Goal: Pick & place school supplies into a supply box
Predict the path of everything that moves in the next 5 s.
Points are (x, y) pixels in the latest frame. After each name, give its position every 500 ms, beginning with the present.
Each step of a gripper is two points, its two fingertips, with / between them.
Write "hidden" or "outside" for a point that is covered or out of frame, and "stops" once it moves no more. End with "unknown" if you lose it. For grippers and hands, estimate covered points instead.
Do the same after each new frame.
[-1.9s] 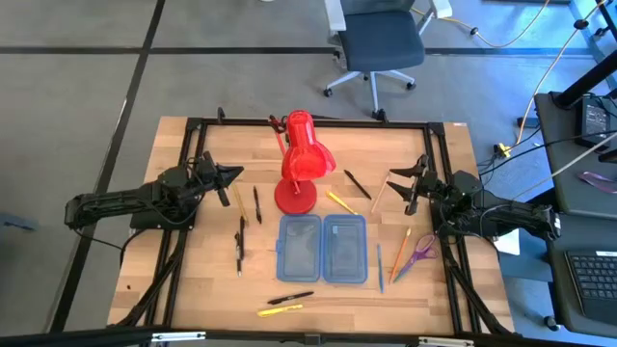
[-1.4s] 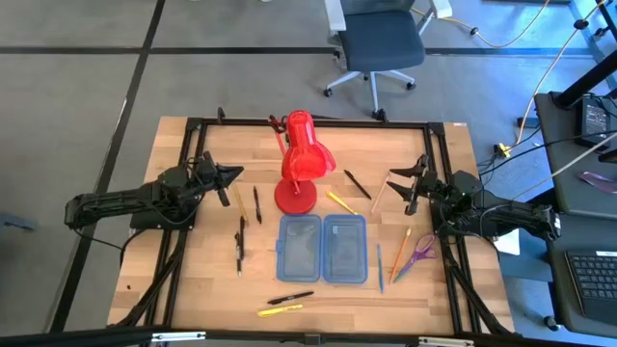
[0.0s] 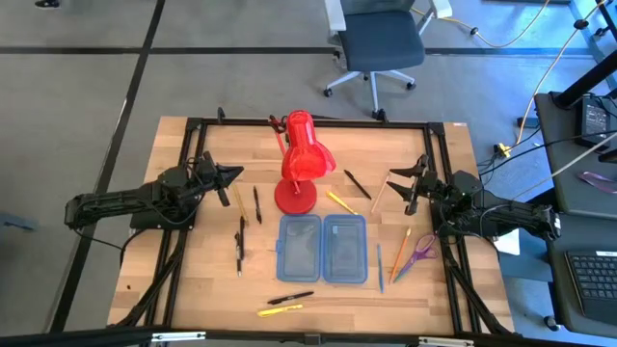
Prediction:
robot's right gripper: (387, 181)/(390, 170) (387, 181)/(390, 170) (386, 182)/(390, 170) (386, 182)/(389, 171) (387, 183)/(389, 173) (387, 183)/(388, 173) (386, 186)/(387, 176) (387, 185)/(388, 175) (387, 186)/(386, 175) (415, 219)/(416, 208) (426, 245)/(424, 233)

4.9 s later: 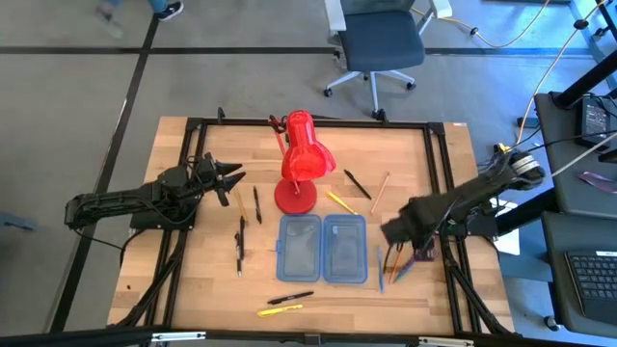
purple-handled scissors: (417, 256) hidden hidden hidden hidden hidden hidden (372, 255) (362, 255) (352, 255) (346, 256)
robot's right gripper: (424, 242)/(423, 230) (431, 254)/(427, 242) (429, 255)/(425, 244) (432, 256)/(429, 245) (432, 251)/(430, 247) (435, 257)/(433, 253) (416, 267)/(418, 263) (358, 263)/(360, 262) (347, 265)/(351, 265) stops

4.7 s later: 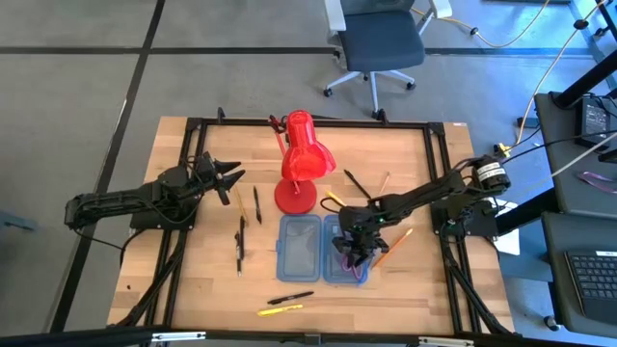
robot's right gripper: (349, 267)/(353, 267) (348, 268)/(355, 268) (348, 253)/(352, 249) (375, 256)/(374, 249) (411, 240)/(412, 232) (413, 239)/(412, 230) (411, 239)/(409, 228) (414, 235)/(411, 226) (412, 234)/(409, 226) (412, 235)/(409, 231) (415, 240)/(414, 238)

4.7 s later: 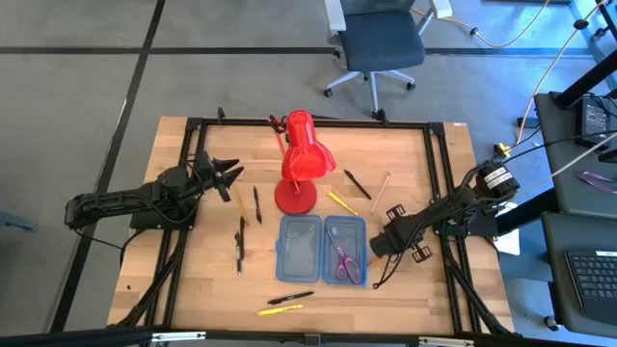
orange pencil: (391, 250) hidden hidden hidden (372, 277) (338, 251) stops
robot's left gripper: (240, 161)/(244, 167) (240, 161)/(244, 168) (240, 161)/(244, 168) (240, 161)/(244, 167) (241, 162)/(244, 169) (244, 169)/(246, 175) (246, 175)/(248, 182) stops
robot's right gripper: (411, 235)/(410, 233) (416, 247)/(416, 245) (434, 263)/(434, 261) (437, 279)/(437, 277) (397, 287)/(397, 284) (351, 274)/(353, 273) (357, 276)/(359, 275) (357, 274)/(359, 274) (356, 275)/(358, 274) (354, 275)/(360, 273) (363, 273)/(370, 271)

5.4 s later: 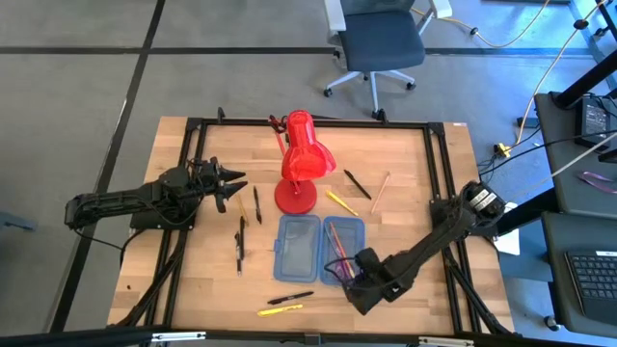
purple-handled scissors: (341, 258) (340, 264) (339, 269) (336, 273) (333, 268) (333, 265) stops
orange pencil: (342, 251) (340, 258) (338, 266) (335, 272) (331, 269) (331, 262) stops
translucent blue supply box: (319, 250) (318, 262) (316, 275) (314, 284) (311, 279) (311, 276) (311, 276) (310, 274) (306, 264) stops
robot's left gripper: (246, 175)/(248, 182) (245, 172)/(247, 179) (245, 171)/(247, 179) (242, 187)/(240, 195) (249, 190)/(248, 195) (252, 222)/(251, 224) (268, 256)/(268, 256) (275, 259)/(275, 259) (282, 231)/(282, 231) (278, 224)/(278, 224) (264, 211)/(264, 212)
robot's right gripper: (362, 284)/(369, 281) (366, 285)/(372, 282) (367, 284)/(374, 281) (367, 285)/(373, 282) (365, 283)/(372, 280) (362, 274)/(368, 271) (362, 269)/(368, 266) (364, 273)/(370, 269) (363, 272)/(368, 268) (364, 276)/(371, 272) (358, 279)/(371, 274)

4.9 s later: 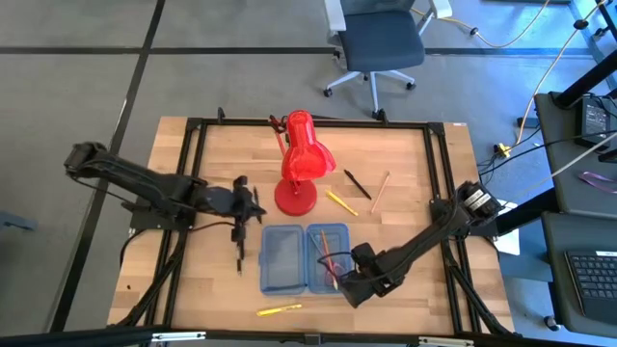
robot's left gripper: (266, 212)/(266, 212) (261, 211)/(261, 211) (261, 211)/(261, 211) (261, 212)/(261, 212) (261, 212)/(261, 212) (260, 215)/(260, 215) (259, 217)/(259, 217) (259, 216)/(259, 217) (258, 202)/(260, 208) (259, 198)/(262, 206) (259, 194)/(262, 202)
robot's right gripper: (358, 279)/(370, 274) (359, 279)/(371, 274) (361, 282)/(371, 280) (367, 282)/(369, 282) (375, 277)/(376, 276) (342, 271)/(344, 270) (333, 267)/(336, 265) (333, 267)/(337, 263) (354, 230)/(360, 221) (354, 213)/(359, 206) (357, 203)/(361, 196)

